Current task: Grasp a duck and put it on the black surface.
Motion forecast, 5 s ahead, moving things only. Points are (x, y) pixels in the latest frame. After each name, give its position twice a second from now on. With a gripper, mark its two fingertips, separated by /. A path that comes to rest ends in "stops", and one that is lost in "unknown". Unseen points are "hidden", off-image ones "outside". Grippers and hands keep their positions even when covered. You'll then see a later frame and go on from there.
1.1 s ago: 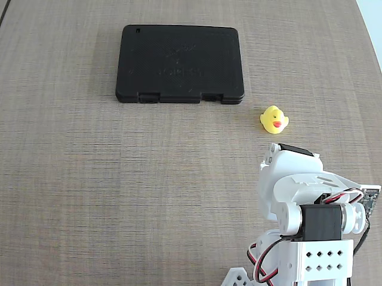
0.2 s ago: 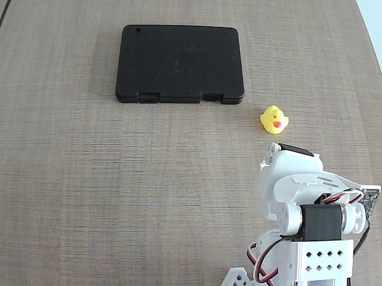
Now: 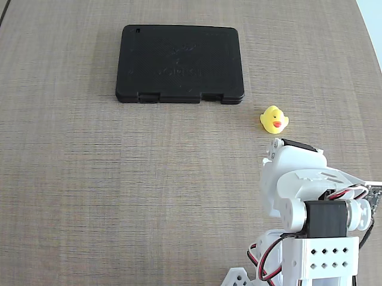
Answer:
yellow rubber duck: (274, 120) (274, 120) hidden hidden (273, 128) (273, 124) (266, 88) (201, 47) (185, 57) stops
gripper: (271, 158)/(273, 153) (272, 130)/(284, 96) (262, 144)/(270, 115) (266, 142)/(274, 113) (270, 144)/(276, 128) (272, 138)/(273, 134) (267, 91)/(268, 87) (203, 53)/(203, 49) (190, 64)/(190, 60) (192, 67)/(192, 43) (266, 68)/(266, 67)

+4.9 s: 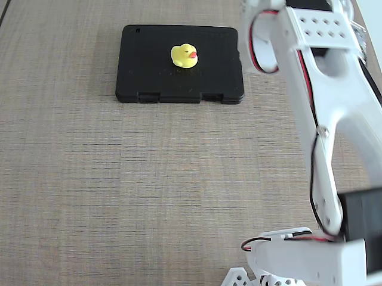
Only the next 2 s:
gripper: (252, 56)/(253, 50) (288, 146)/(288, 145) (276, 153)/(276, 153) (271, 163)/(271, 163) (271, 163)/(271, 163)

